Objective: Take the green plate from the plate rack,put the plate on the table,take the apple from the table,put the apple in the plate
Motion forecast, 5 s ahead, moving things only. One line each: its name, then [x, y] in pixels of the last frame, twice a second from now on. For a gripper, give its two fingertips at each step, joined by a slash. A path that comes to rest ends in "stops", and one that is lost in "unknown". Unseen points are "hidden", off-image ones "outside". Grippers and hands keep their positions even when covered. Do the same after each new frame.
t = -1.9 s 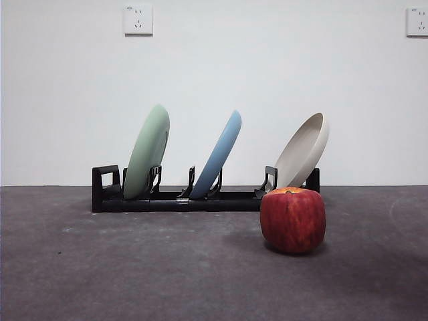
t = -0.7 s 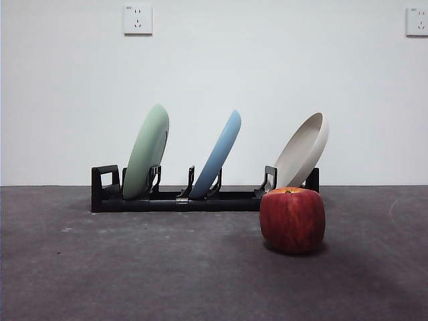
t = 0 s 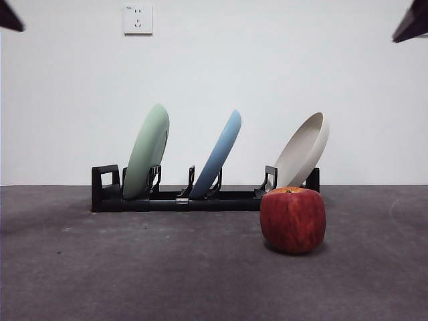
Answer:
green plate: [146, 152] [146, 152] [146, 152] [146, 152] [142, 131] [117, 55] [116, 50] [139, 157] [148, 227] [150, 237] [150, 237]
left gripper: [23, 30]/[24, 27] [94, 51]/[116, 32] [130, 104]/[155, 93] [148, 119]/[170, 114] [165, 116]/[167, 115] outside outside [180, 142]/[184, 144] [176, 230]/[197, 244] outside outside
right gripper: [393, 39]/[395, 42] [364, 21]/[391, 43] [362, 21]/[388, 43] [362, 30]/[388, 51] [362, 46]/[388, 65] [360, 51]/[387, 71] [360, 54]/[387, 74] [360, 54]/[387, 74] [353, 51]/[383, 75] [300, 71]/[349, 96] [259, 171]/[316, 173]

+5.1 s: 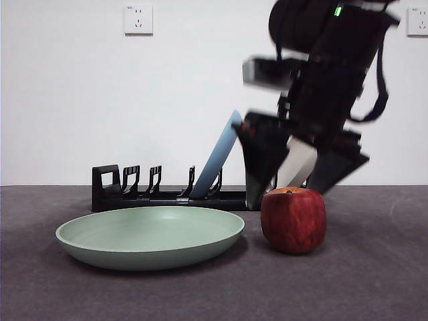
red apple: [293, 220] [293, 220] [226, 122] [165, 148] [159, 216] [158, 216] [155, 216] stops
right gripper: [251, 209]/[308, 201] [262, 238]/[313, 224] [191, 136]/[241, 140] [129, 163]/[181, 167] [125, 239]/[177, 230] [121, 230]/[181, 223] [113, 213]/[187, 209] outside outside outside [363, 66]/[366, 71]

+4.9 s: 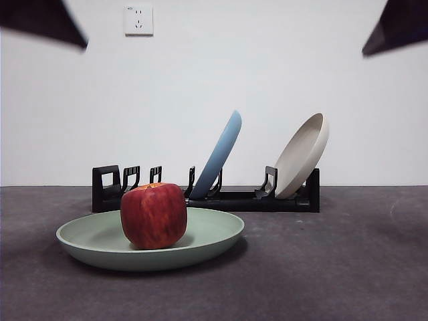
left gripper: [84, 49]/[87, 44] [42, 93]/[46, 87] [35, 109]/[40, 103] outside outside outside outside outside outside outside outside
right gripper: [362, 51]/[365, 56] [365, 103]/[368, 109] [370, 109]/[373, 115] [370, 109]/[373, 116] [370, 109]/[373, 116] [370, 109]/[373, 116] [379, 102]/[381, 108] outside outside outside outside

